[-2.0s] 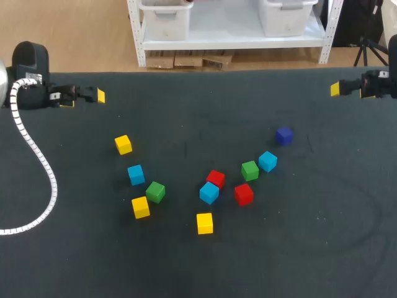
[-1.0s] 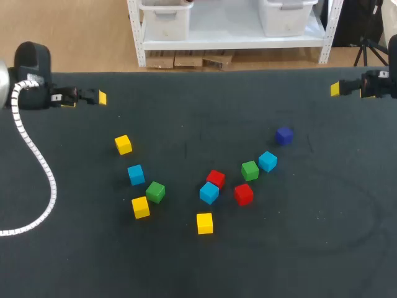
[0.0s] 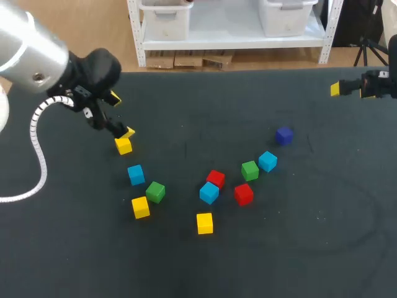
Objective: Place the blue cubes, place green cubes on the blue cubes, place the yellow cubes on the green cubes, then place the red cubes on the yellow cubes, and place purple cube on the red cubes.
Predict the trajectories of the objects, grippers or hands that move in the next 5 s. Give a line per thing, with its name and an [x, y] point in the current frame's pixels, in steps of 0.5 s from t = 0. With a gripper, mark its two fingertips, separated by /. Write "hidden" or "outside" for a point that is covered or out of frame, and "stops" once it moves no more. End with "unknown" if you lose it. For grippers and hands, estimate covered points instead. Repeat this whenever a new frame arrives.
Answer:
robot's left gripper: [117, 103]/[129, 133] [145, 121]/[153, 151] [161, 145]/[158, 177] [178, 154]/[166, 186] [190, 169]/[178, 193] [197, 179]/[187, 197] [204, 178]/[193, 196] [209, 177]/[197, 195] [205, 170]/[195, 188] [199, 177]/[189, 195] [208, 178]/[197, 195]

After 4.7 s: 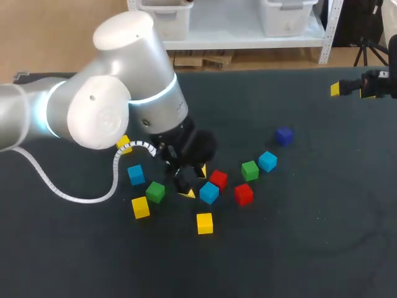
blue cube: [209, 193] [209, 193] [208, 193] [208, 192] [201, 167] [204, 158] [205, 154] stops
robot's left gripper: [202, 178]/[192, 195] [210, 180]/[200, 197] [215, 182]/[205, 197] [210, 185]/[204, 195] [201, 158]/[199, 168] [201, 152]/[203, 162] [203, 148]/[204, 158] stops

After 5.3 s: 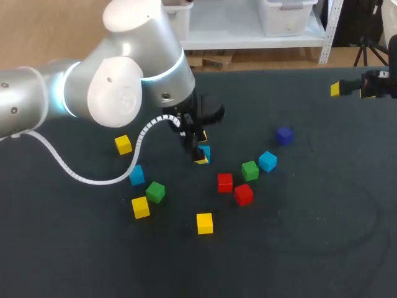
blue cube: [136, 175] [136, 175] [136, 175] [136, 175] [136, 175] [136, 175] [136, 175] [138, 171] [141, 165] [144, 159] [160, 153]
robot's left gripper: [203, 141]/[204, 160] [204, 143]/[204, 157] [204, 143]/[205, 155] [206, 133]/[208, 154] [182, 115]/[190, 140] [146, 134]/[159, 161] [124, 151]/[133, 180] [125, 159]/[131, 188] [130, 167]/[133, 185] [136, 160]/[137, 170] [158, 147]/[157, 158]

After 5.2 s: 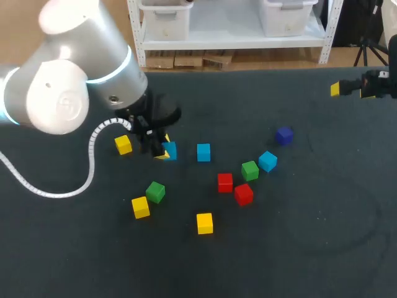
blue cube: [169, 151] [179, 148] [183, 150] [183, 151] stops
robot's left gripper: [166, 146]/[165, 156] [177, 142]/[176, 152] [180, 144]/[179, 153] [182, 146]/[181, 155] stops

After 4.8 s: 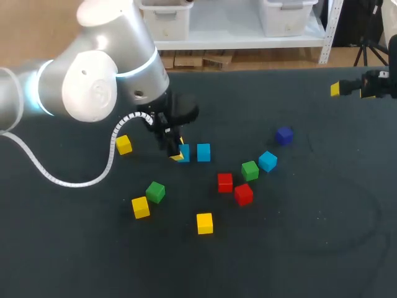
robot's left gripper: [180, 148]/[180, 157] [181, 147]/[180, 159] [175, 123]/[180, 147] [159, 116]/[159, 142] [132, 110]/[134, 135] stops
robot's right gripper: [334, 93]/[362, 95] [334, 93]/[362, 95] [334, 93]/[362, 95] [334, 93]/[362, 95] [334, 93]/[362, 95] [334, 93]/[362, 95] [317, 90]/[343, 82] [299, 102]/[316, 78] [304, 103]/[311, 76] [303, 109]/[300, 78] [303, 138]/[283, 107]

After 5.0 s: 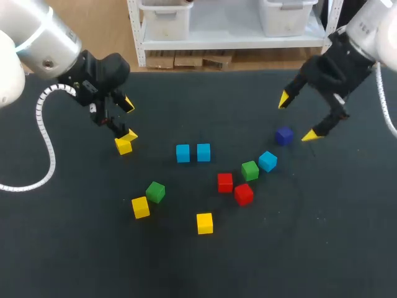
blue cube: [267, 161] [267, 161] [267, 161] [267, 161] [267, 161] [268, 150] [256, 148] [241, 149] [230, 150] [225, 151] [224, 152]
robot's right gripper: [303, 138]/[283, 107] [298, 154]/[269, 129] [288, 162]/[259, 140] [284, 166]/[261, 148] [277, 168]/[260, 154] [272, 158]/[263, 150] [254, 146]/[250, 137] [235, 153]/[234, 143] [231, 156]/[230, 146] [226, 154]/[225, 145] [225, 156]/[225, 147]

